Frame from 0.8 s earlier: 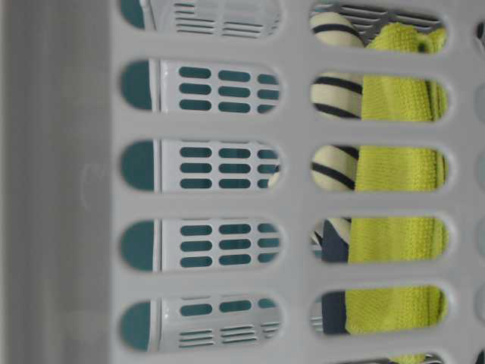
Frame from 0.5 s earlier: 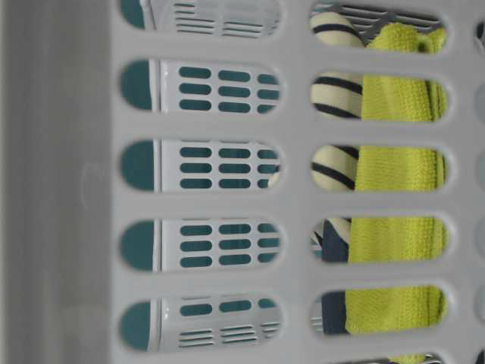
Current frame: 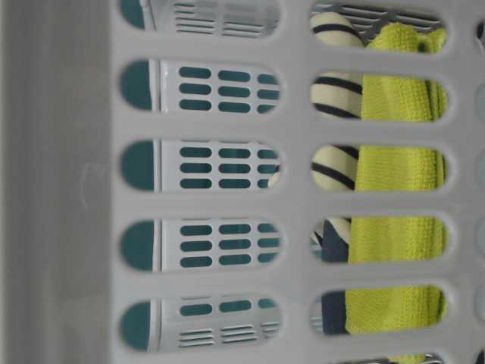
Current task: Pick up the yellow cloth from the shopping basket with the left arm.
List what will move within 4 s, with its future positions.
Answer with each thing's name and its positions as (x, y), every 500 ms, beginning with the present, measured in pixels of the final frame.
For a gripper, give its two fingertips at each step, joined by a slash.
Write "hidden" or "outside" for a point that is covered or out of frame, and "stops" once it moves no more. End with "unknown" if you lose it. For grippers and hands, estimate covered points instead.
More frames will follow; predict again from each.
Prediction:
yellow cloth: (399, 193) (399, 193) (402, 193) (394, 194) (193, 158) hidden hidden hidden hidden
robot gripper: outside (292, 186)/(292, 206) (373, 186)/(369, 205) (411, 186)/(405, 200) outside outside outside outside outside

